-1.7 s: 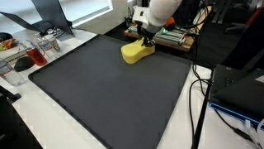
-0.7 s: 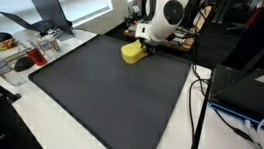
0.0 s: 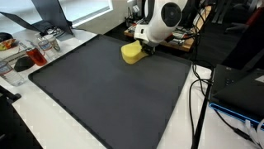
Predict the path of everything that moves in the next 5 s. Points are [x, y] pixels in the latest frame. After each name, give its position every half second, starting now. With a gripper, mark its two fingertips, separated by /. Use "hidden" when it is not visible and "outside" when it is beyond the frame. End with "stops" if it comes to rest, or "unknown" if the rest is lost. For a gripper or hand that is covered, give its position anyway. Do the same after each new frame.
yellow sponge: [137, 51] [129, 44] [111, 31] [90, 13] [68, 8] [64, 14] [68, 13] [73, 9] [78, 4] [106, 81] [104, 83]
gripper: [142, 50]/[142, 50] [135, 42]/[135, 42] [116, 23]/[116, 23] [98, 1]/[99, 1] outside outside [85, 3]/[86, 3] outside outside outside outside

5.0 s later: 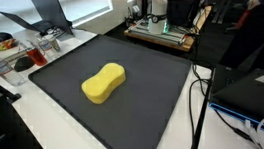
gripper: outside outside outside/[132, 7] [110, 17]/[136, 28] [113, 33]/[140, 44] [117, 37]/[144, 48] [116, 53]/[141, 64] [119, 74]/[141, 81] [124, 76]/[145, 81] [128, 67]/[148, 72] [129, 61]/[147, 66]

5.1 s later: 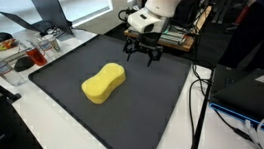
gripper: [128, 60]/[147, 65] [126, 51]/[143, 54] [124, 45]/[140, 48] [124, 45]/[140, 48] [115, 43]/[130, 45] [101, 42]/[114, 41] [91, 55]/[104, 54] [77, 60]/[89, 58] [69, 65]/[83, 63] [63, 67]/[81, 62] [60, 70]/[84, 61]

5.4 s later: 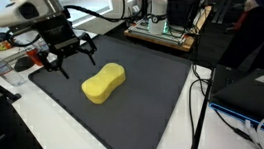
yellow sponge: [104, 83] [104, 83] [104, 83] [104, 83] [104, 83] [104, 83] [104, 83] [103, 78] [98, 63] [92, 42] [85, 20]
gripper: [70, 76]/[93, 65] [88, 79]/[111, 68] [96, 70]/[120, 66] [101, 65]/[122, 68] [106, 72]/[123, 77] [109, 74]/[122, 79] [111, 75]/[117, 78] [113, 75]/[114, 76] [107, 58]/[108, 58] [103, 33]/[104, 33] [98, 12]/[100, 13]

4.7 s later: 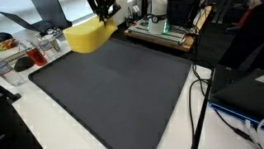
yellow sponge: [89, 34] [83, 13] [80, 7] [77, 1] hidden hidden [64, 40] [52, 88] [50, 91] stops
gripper: [101, 26]/[102, 26] [97, 6]/[98, 6] outside outside outside outside outside outside outside/[98, 1] [69, 1]/[96, 13] [70, 9]/[95, 19]

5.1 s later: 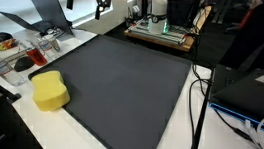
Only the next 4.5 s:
gripper: [70, 9]/[95, 19] [70, 4]/[97, 15] outside/[109, 12] [89, 3]/[120, 23] [98, 23]/[129, 43] [91, 26]/[121, 44] [78, 17]/[103, 29] [75, 10]/[91, 16] [77, 14]/[88, 17] [77, 18]/[86, 19]

